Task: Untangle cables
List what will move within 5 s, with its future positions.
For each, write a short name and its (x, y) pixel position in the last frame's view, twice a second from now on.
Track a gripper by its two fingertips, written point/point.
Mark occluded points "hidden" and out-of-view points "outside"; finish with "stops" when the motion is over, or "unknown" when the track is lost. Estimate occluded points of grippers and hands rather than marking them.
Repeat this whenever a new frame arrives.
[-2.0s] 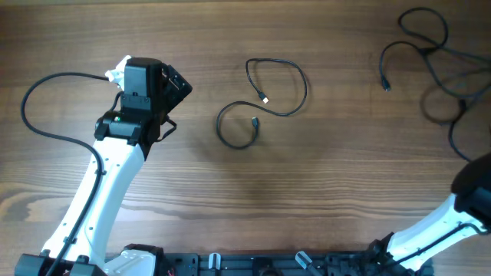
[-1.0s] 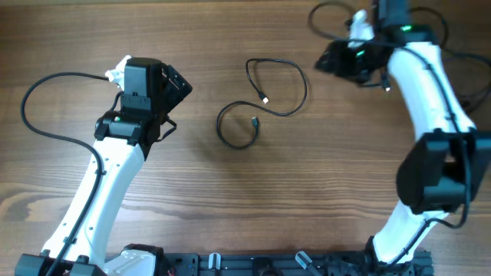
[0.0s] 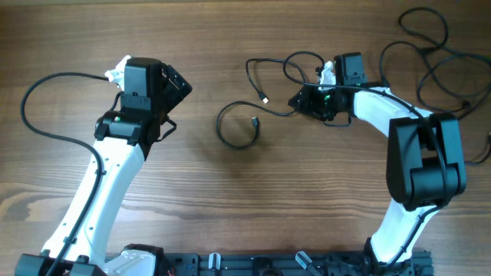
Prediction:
short black USB cable: (262, 103) (257, 102) (340, 58) (397, 76) (443, 111) (470, 132) hidden hidden hidden (470, 132) (470, 132)
robot's right gripper: (290, 103)/(300, 109) (286, 105)/(286, 106) (361, 34)/(361, 34) outside outside (446, 103)/(474, 133) (349, 73)/(388, 76) (345, 91)/(384, 101) (368, 93)/(412, 105) (411, 113)/(459, 128) (419, 125)/(429, 141)

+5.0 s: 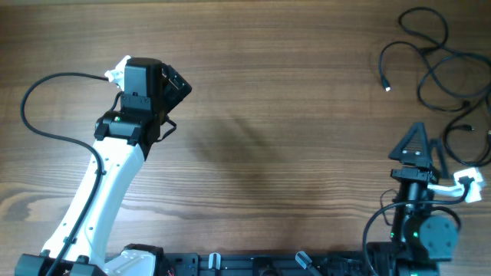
robot's left gripper: (149, 104)/(178, 78) (149, 104)/(178, 78) (149, 104)/(178, 78) (149, 104)/(178, 78) (149, 104)/(178, 78) (149, 104)/(178, 78) (149, 104)/(178, 79) (136, 103)/(168, 80) (121, 134)/(160, 128) (133, 147)/(172, 146) (133, 147)/(172, 146)
robot's right gripper: (417, 122)/(434, 138) (419, 134)/(424, 153) (405, 130)/(444, 149) (368, 137)/(412, 142) (358, 140)/(401, 141) stops

